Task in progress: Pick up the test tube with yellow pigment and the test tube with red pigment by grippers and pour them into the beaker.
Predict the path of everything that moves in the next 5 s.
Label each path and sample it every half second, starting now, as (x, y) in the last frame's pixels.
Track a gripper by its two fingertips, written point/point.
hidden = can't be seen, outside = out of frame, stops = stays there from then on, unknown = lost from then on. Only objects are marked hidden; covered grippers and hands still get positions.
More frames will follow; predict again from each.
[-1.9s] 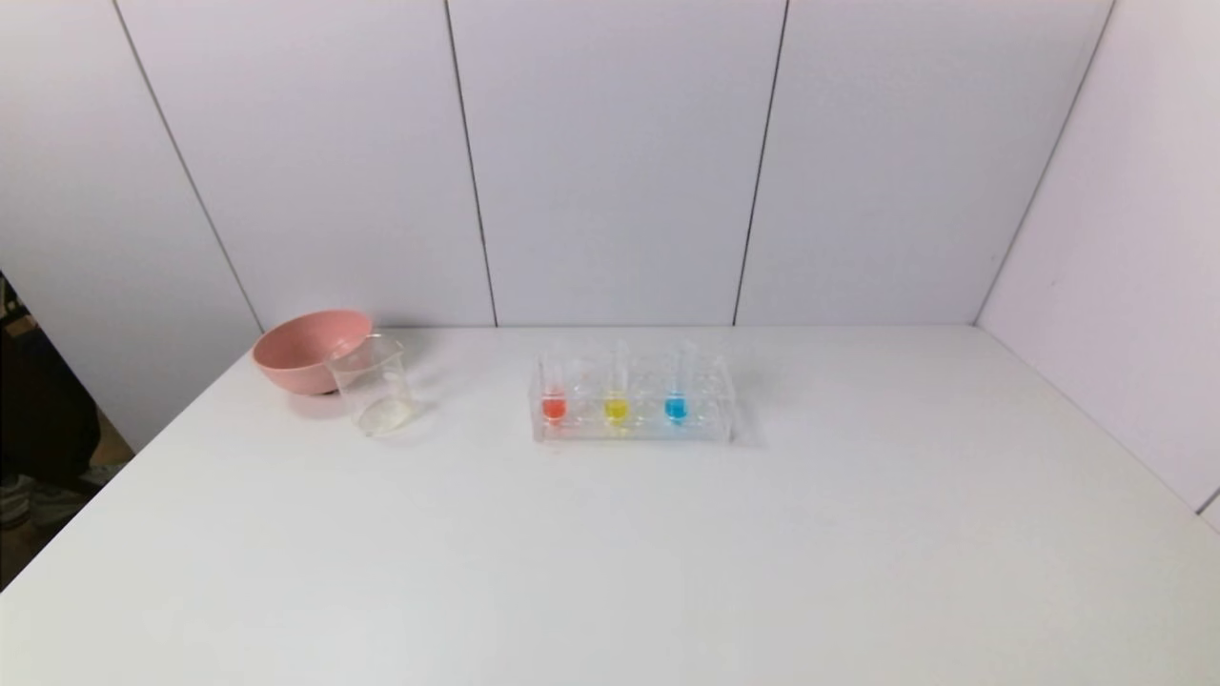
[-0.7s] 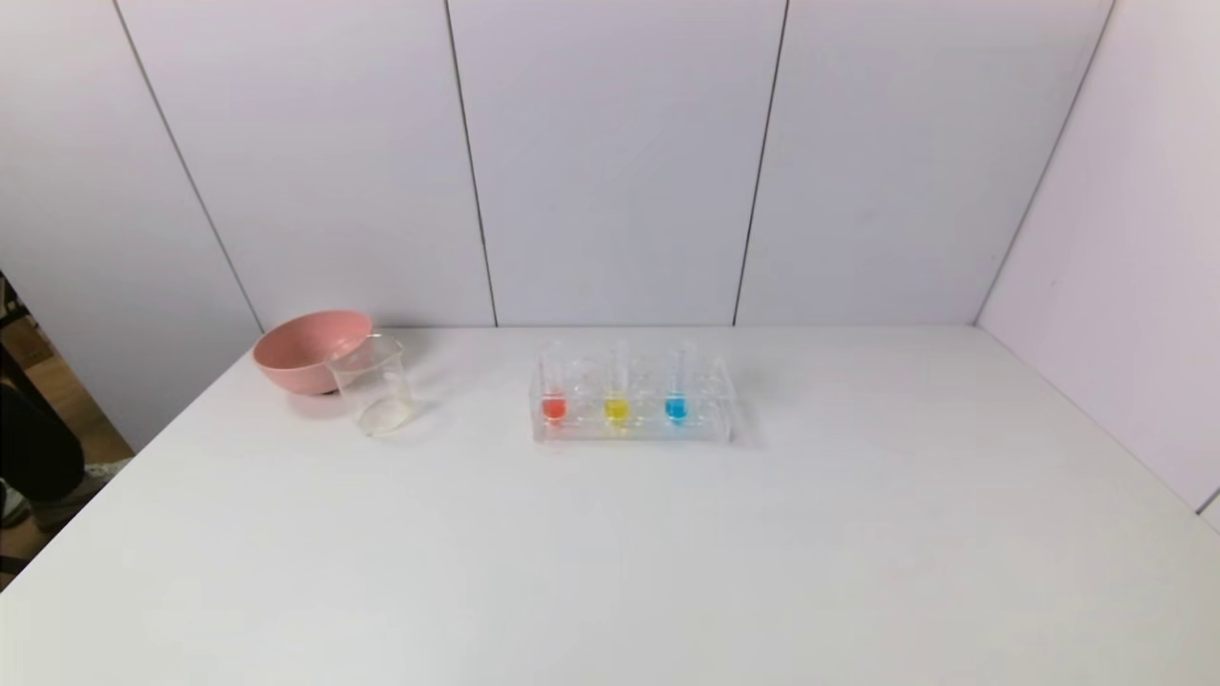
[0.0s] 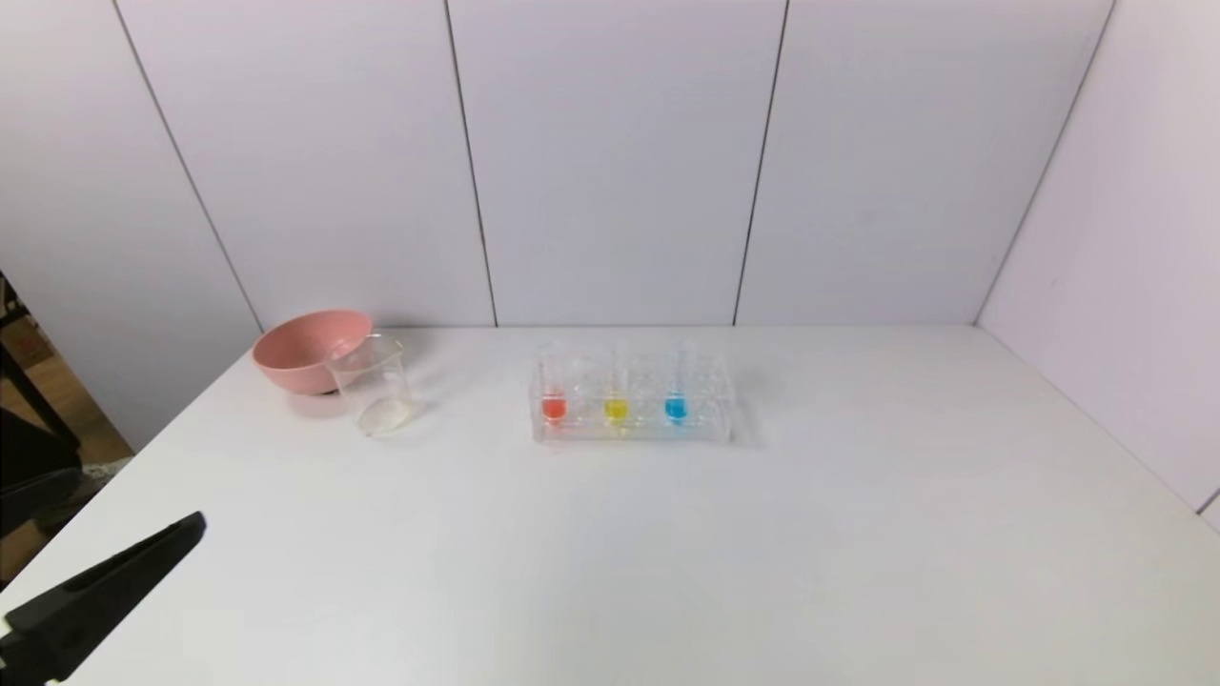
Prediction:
test tube with red pigment: (553, 387) (553, 387) (553, 387) (553, 387) (553, 387) hidden hidden hidden hidden (492, 324) (340, 318)
robot's left gripper: (93, 477)/(205, 511) (345, 423)/(441, 458) (452, 391)/(545, 399) (482, 377)/(570, 378) (501, 373)/(584, 374) (505, 368)/(579, 370) (539, 362)/(559, 362) (540, 362)/(558, 362) (535, 321)/(554, 322) (492, 292)/(512, 294) (310, 287)/(328, 290)

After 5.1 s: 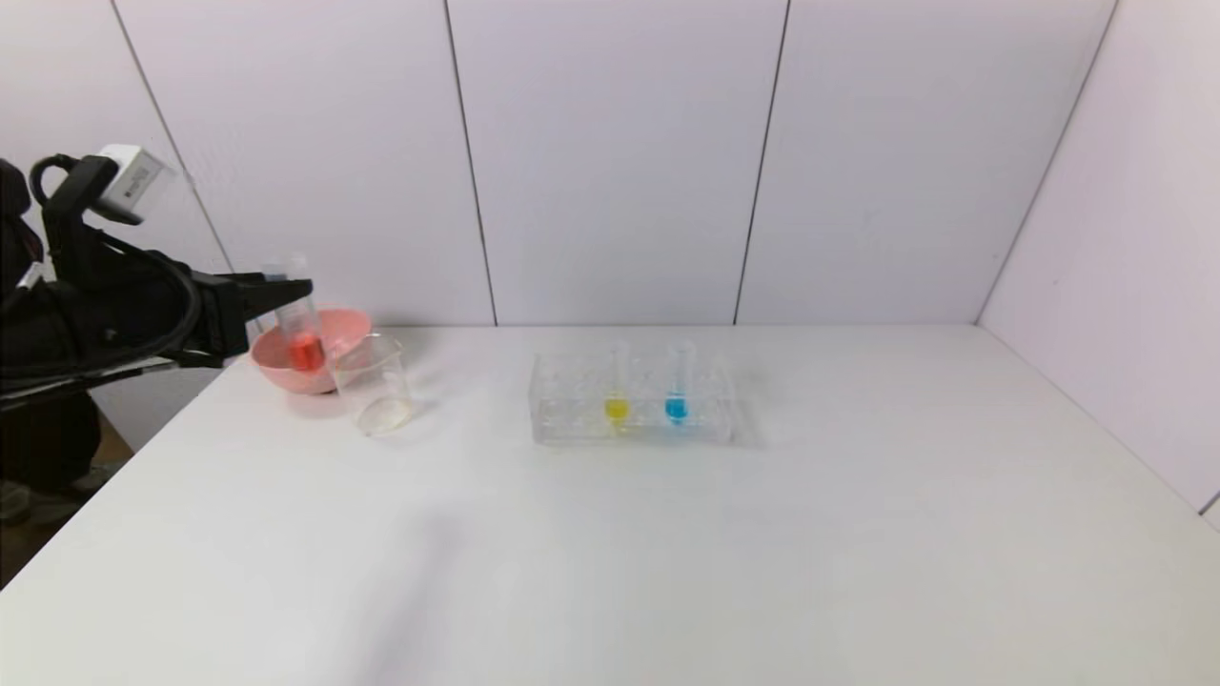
test tube with red pigment: (297, 316) (269, 308) (281, 315) (296, 339) stops
robot's left gripper: (277, 281)/(294, 285) (261, 270)/(273, 277) (282, 277)/(291, 285) (307, 314)/(314, 326) (319, 313)/(325, 326) (325, 314)/(330, 329) (321, 318)/(325, 333) (314, 318)/(318, 334) (318, 323)/(321, 339) stops

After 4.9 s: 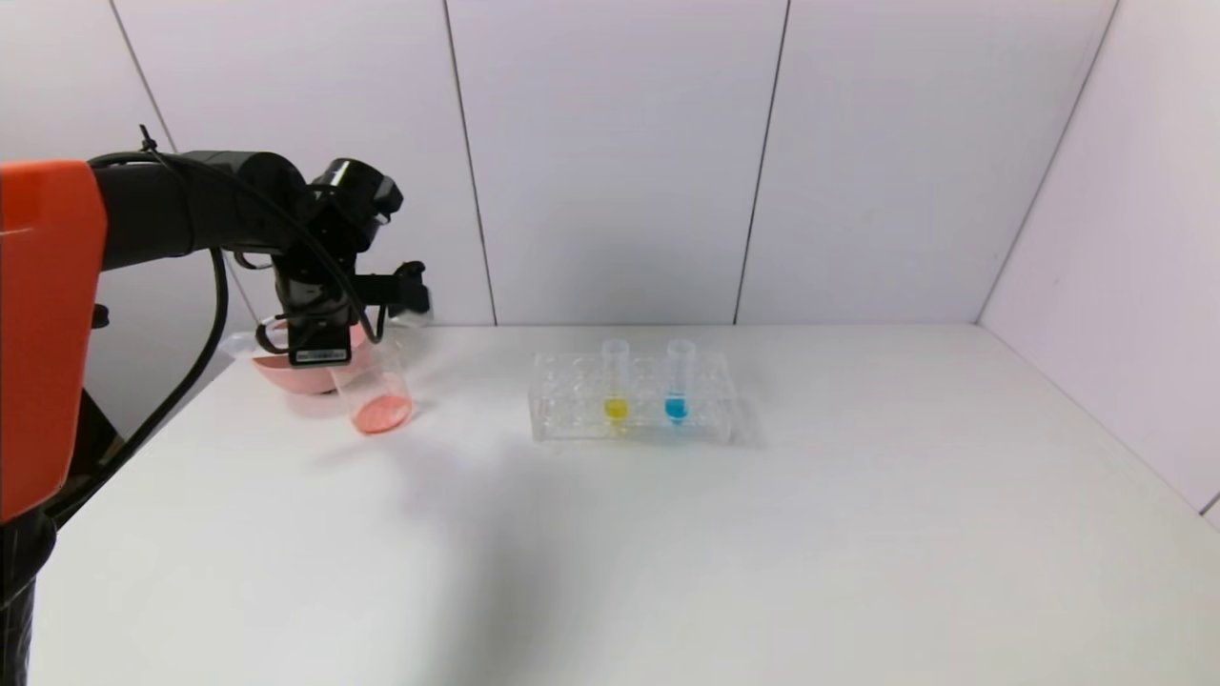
test tube with red pigment: (294, 339) (294, 338) (277, 332) (252, 307) (240, 290) (249, 294) (277, 321) (307, 346) (318, 353) (318, 353) hidden
robot's left gripper: (318, 327)/(319, 344) (317, 326)/(317, 343) (304, 301)/(313, 315) (252, 266)/(271, 271) (194, 233)/(215, 231) (237, 259)/(255, 256) (268, 263)/(292, 260) (246, 266)/(318, 255) (260, 271)/(335, 264) (341, 311)/(407, 317) (443, 340)/(528, 356)

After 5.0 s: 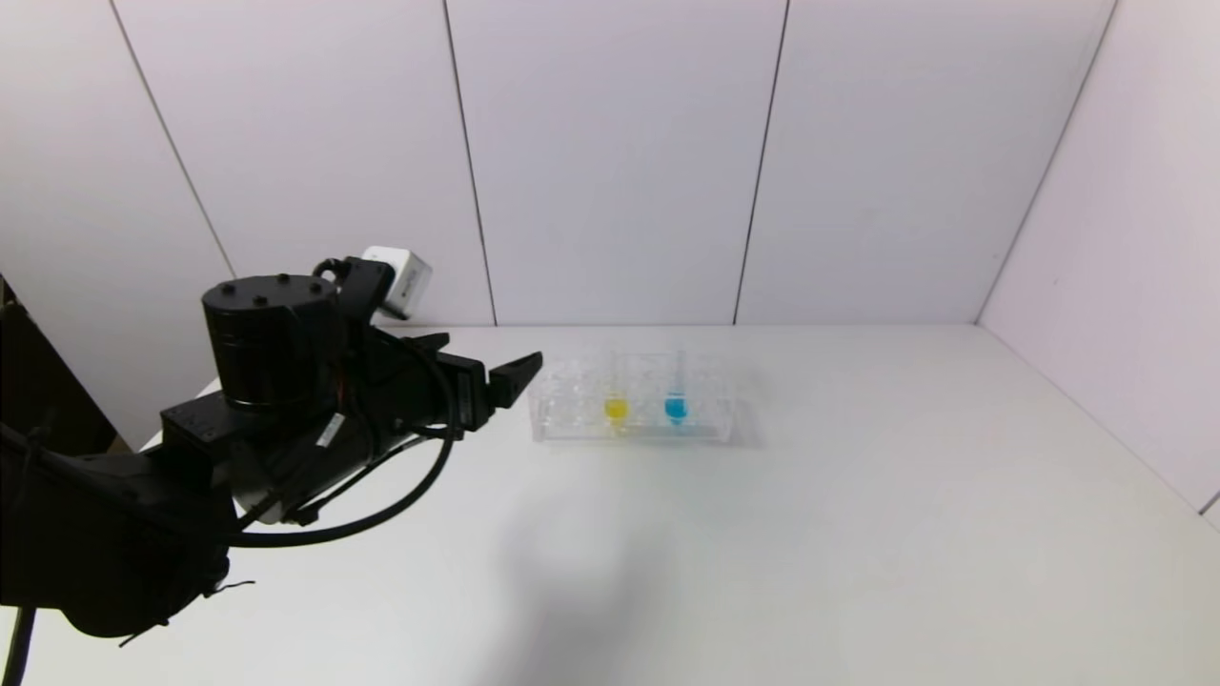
test tube with yellow pigment: (616, 387) (616, 387) (616, 387) hidden hidden hidden hidden hidden hidden (553, 334) (383, 345)
robot's left gripper: (443, 340)/(528, 356) (520, 355)/(614, 370) (561, 360)/(648, 369) (571, 353)/(651, 358) (571, 347)/(648, 351) (583, 349)/(639, 352) (603, 351)/(623, 352) (608, 334)/(628, 335) (609, 286)/(632, 287) (566, 291)/(589, 295) (388, 308)/(407, 315)

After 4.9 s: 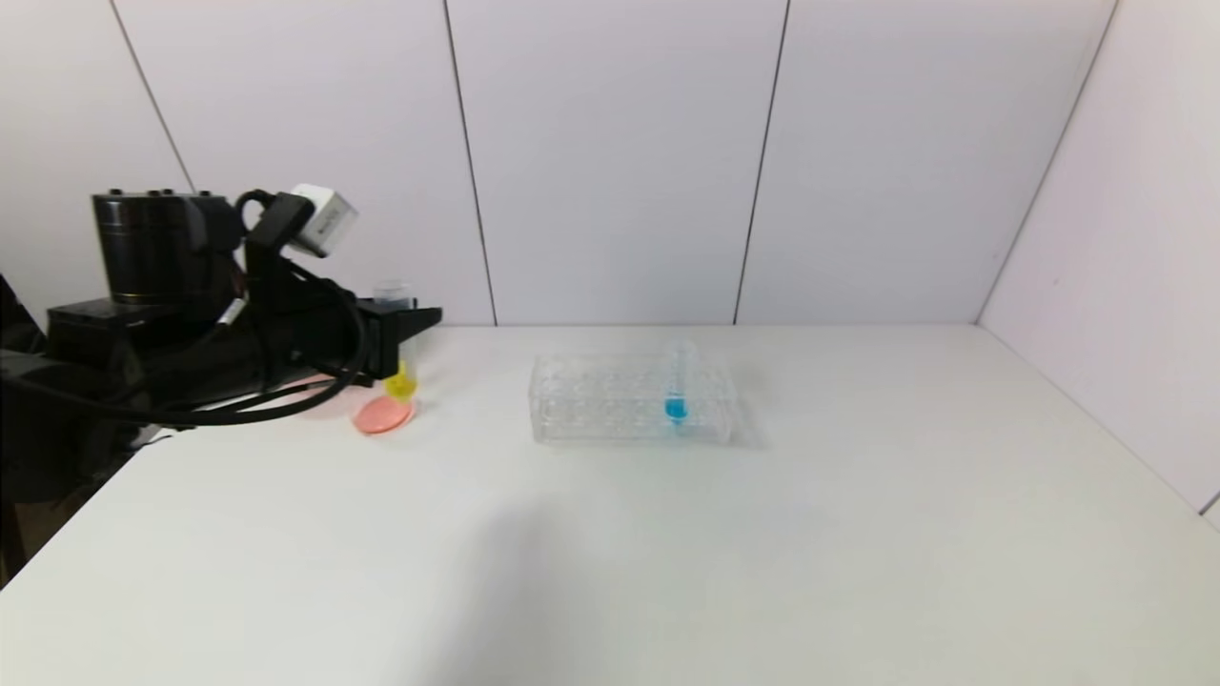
test tube with yellow pigment: (396, 343) (294, 358) (238, 360) (252, 348) (266, 344) (275, 341) (274, 339) (269, 337) (273, 334) stops
robot's left gripper: (412, 304)/(432, 310) (276, 329)/(291, 340) (269, 329)/(281, 341) (288, 323)/(298, 336) (297, 328)/(304, 343) (313, 325)/(319, 341) (304, 326)/(308, 345) (305, 323)/(309, 342) (300, 326)/(303, 346) (291, 325)/(293, 345) (286, 321)/(287, 343)

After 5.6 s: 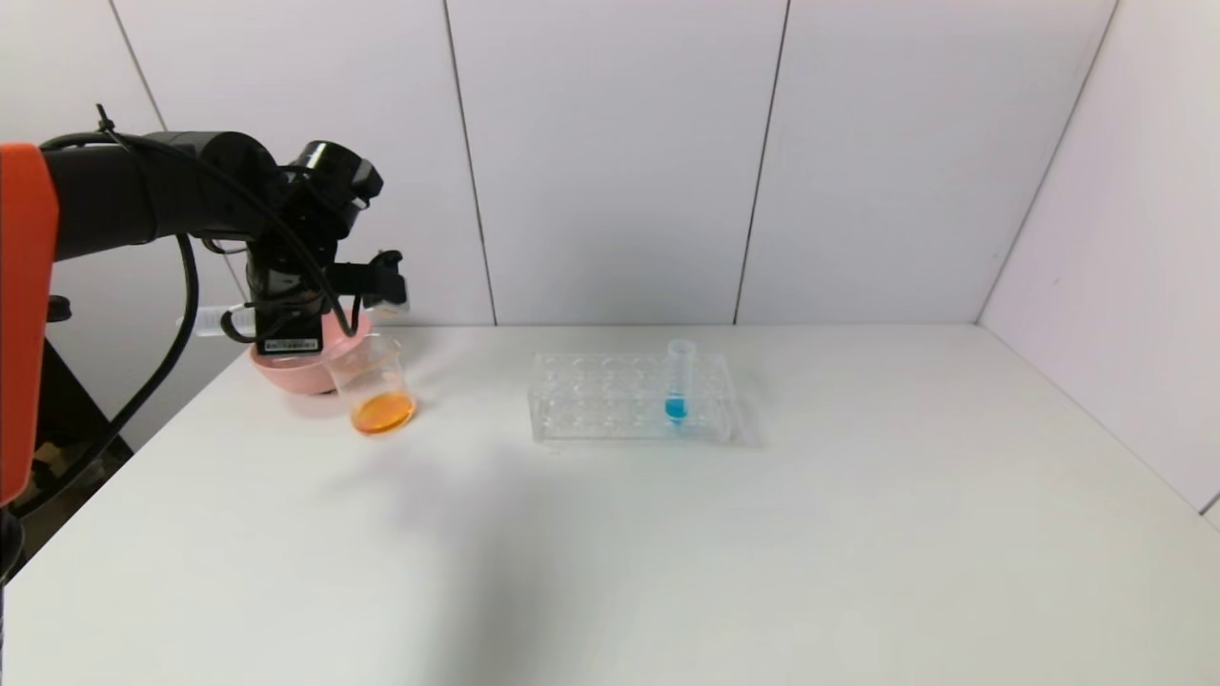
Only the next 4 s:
test tube with yellow pigment: (274, 318) (295, 296) (291, 257) (285, 271) (301, 319) (314, 326) (330, 338) stops
robot's left gripper: (282, 312)/(283, 334) (317, 266)/(333, 283) (285, 223)/(311, 224) (264, 230)/(289, 227) (274, 270)/(296, 267) (254, 266)/(316, 257) (248, 250)/(333, 242) (211, 211)/(308, 208) outside/(130, 202)

